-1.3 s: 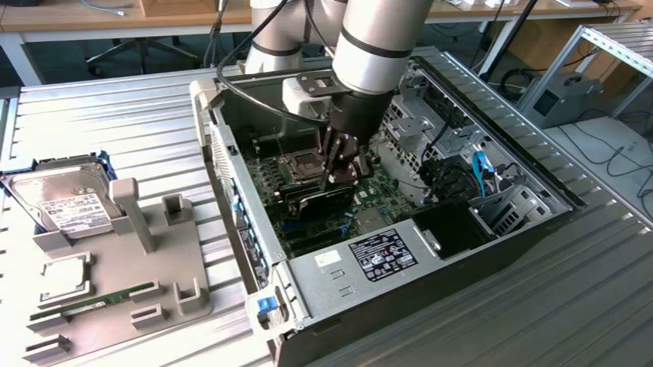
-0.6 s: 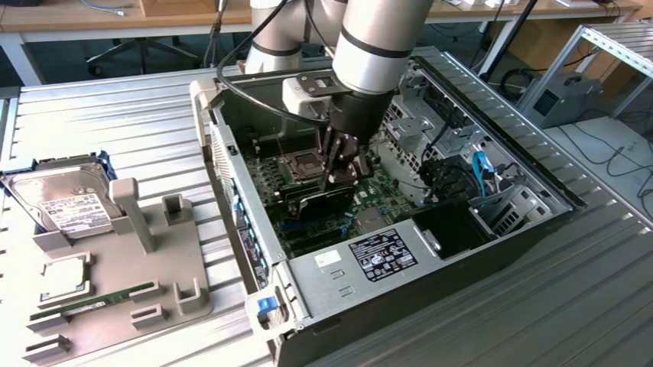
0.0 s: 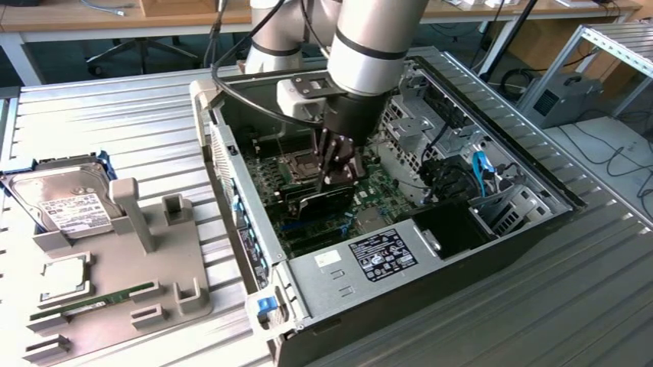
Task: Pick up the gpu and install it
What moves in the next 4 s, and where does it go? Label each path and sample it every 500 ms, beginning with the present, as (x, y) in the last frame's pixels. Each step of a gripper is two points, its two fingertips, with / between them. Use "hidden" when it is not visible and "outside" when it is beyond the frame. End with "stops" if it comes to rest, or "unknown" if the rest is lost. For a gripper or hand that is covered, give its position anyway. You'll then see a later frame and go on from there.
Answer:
gripper: (326, 187)/(326, 187) (317, 192)/(317, 192) (311, 192)/(312, 192) (309, 194)/(309, 195) (308, 197)/(308, 197) (307, 198)/(308, 198) (308, 195)/(308, 196) (314, 190)/(314, 191) (328, 186)/(328, 186)

